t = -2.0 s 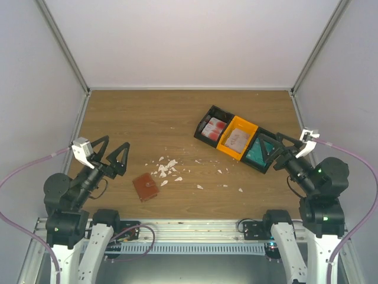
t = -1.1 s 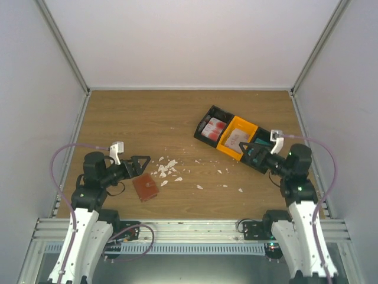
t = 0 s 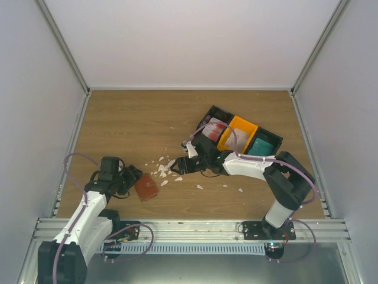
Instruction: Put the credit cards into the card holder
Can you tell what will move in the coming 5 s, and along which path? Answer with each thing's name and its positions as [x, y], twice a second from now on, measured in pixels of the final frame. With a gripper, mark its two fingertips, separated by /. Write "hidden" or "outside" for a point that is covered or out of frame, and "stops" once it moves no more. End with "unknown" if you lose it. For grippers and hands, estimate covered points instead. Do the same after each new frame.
brown leather card holder: [146, 187] [153, 187] [162, 187] [169, 188] [173, 183] [178, 177] stops
robot's left gripper: [131, 183]/[142, 172] [143, 187]/[153, 178] [157, 187]/[169, 180] [158, 191]/[165, 187] [163, 189]/[168, 186] [168, 181]/[174, 178] [169, 181]/[175, 178] [171, 180]/[176, 177] [171, 180]/[176, 178] stops
robot's right gripper: [171, 168]/[181, 167] [170, 173]/[181, 172] [176, 180]/[184, 178] [175, 185]/[179, 184] [178, 178]/[178, 178] [186, 170]/[192, 169] [179, 169]/[187, 166] [178, 174]/[187, 170] [179, 173]/[185, 170] [179, 172]/[185, 170] [185, 173]/[188, 173]

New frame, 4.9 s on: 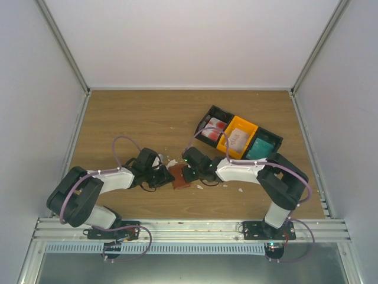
brown leather card holder: [180, 176] [180, 176] [180, 176] [181, 175] [180, 173] [180, 172] [181, 171] [184, 170] stops
robot's left gripper: [171, 180]/[173, 179] [171, 179]/[174, 177] [171, 179]/[174, 177] [170, 179]/[175, 176] [158, 173]/[174, 166] [153, 164]/[168, 158] [167, 167]/[174, 165] [175, 166]/[180, 164] [175, 170]/[180, 169] [179, 169]/[183, 167] [188, 166]/[192, 165]
robot's right gripper: [184, 173]/[187, 172] [187, 173]/[197, 170] [189, 174]/[196, 172] [192, 173]/[194, 173] [193, 160]/[193, 160] [186, 163]/[186, 163] [196, 162]/[197, 162] [201, 163]/[201, 163] [206, 164]/[207, 163] [194, 157]/[201, 155] [187, 163]/[191, 161]

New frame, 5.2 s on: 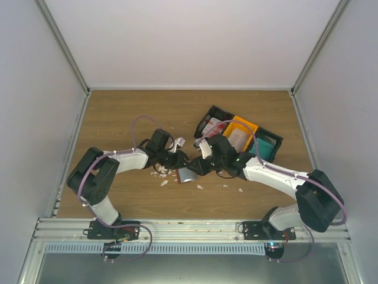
brown leather card holder: [187, 171] [188, 170] [193, 167] [196, 164] [198, 160] [193, 165] [187, 170] stops
robot's left gripper: [189, 165]/[193, 164] [193, 165]/[197, 164] [188, 166]/[192, 165] [183, 170]/[188, 169] [182, 171]/[187, 170] [181, 171]/[186, 171] [178, 172]/[183, 171] [180, 165]/[184, 164] stops
robot's right gripper: [188, 166]/[191, 165] [187, 172]/[192, 170] [196, 168]/[204, 166] [195, 165]/[205, 162] [194, 156]/[204, 153] [195, 159]/[206, 155] [187, 170]/[198, 172] [183, 174]/[194, 176] [182, 164]/[190, 162] [190, 159]/[198, 157] [194, 162]/[203, 159]

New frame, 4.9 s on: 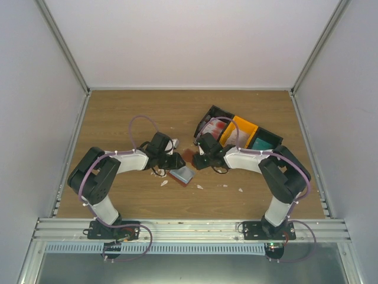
robot's left gripper: [180, 164]/[185, 164] [179, 165]/[185, 165] [168, 175]/[176, 172] [172, 174]/[180, 171] [177, 172]/[184, 170] [179, 170]/[185, 169] [180, 170]/[185, 169] [180, 169]/[185, 168] [174, 167]/[183, 165] [182, 172]/[189, 170] [193, 171]/[199, 170]
robot's right gripper: [194, 162]/[203, 159] [191, 169]/[201, 167] [188, 174]/[198, 173] [188, 174]/[198, 174] [186, 174]/[196, 174] [191, 175]/[199, 174] [185, 179]/[192, 177] [183, 178]/[187, 177] [184, 177]/[187, 177] [190, 175]/[196, 175] [204, 164]/[212, 164]

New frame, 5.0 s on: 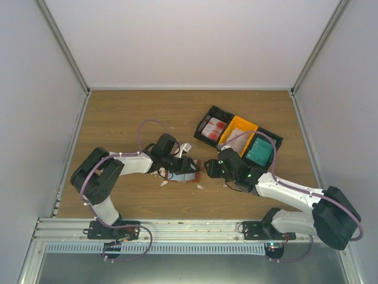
robot's right gripper: [205, 164]/[212, 164] [201, 172]/[202, 172] [195, 177]/[196, 177] [199, 173]/[201, 173] [209, 134]/[218, 134] [233, 129]/[241, 127] [233, 136]/[242, 132] [229, 143]/[238, 138] [229, 145]/[234, 143] [227, 146]/[229, 144] [221, 150]/[224, 148]

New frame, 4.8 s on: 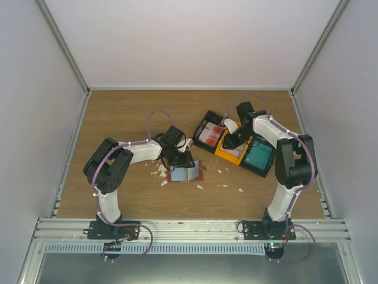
pale pink credit card: [234, 146] [233, 146] [233, 147] [233, 147] [232, 147] [232, 147] [231, 147] [226, 137] [209, 154] [199, 164] [195, 163]
robot's left gripper: [191, 166]/[195, 166] [191, 166]/[195, 166] [191, 165]/[194, 165] [191, 165]/[194, 165] [191, 165]/[194, 165] [191, 165]/[194, 165] [191, 165]/[194, 165] [189, 164]/[194, 164] [184, 157]/[190, 157] [179, 160]/[185, 159] [180, 161]/[189, 160]
robot's right gripper: [223, 148]/[226, 146] [220, 151]/[225, 148] [219, 155]/[223, 152] [220, 151]/[228, 146] [220, 157]/[228, 152] [222, 155]/[225, 154] [229, 146]/[229, 145] [229, 134]/[229, 134] [210, 152]/[210, 152] [201, 162]/[201, 162] [198, 161]/[198, 161]

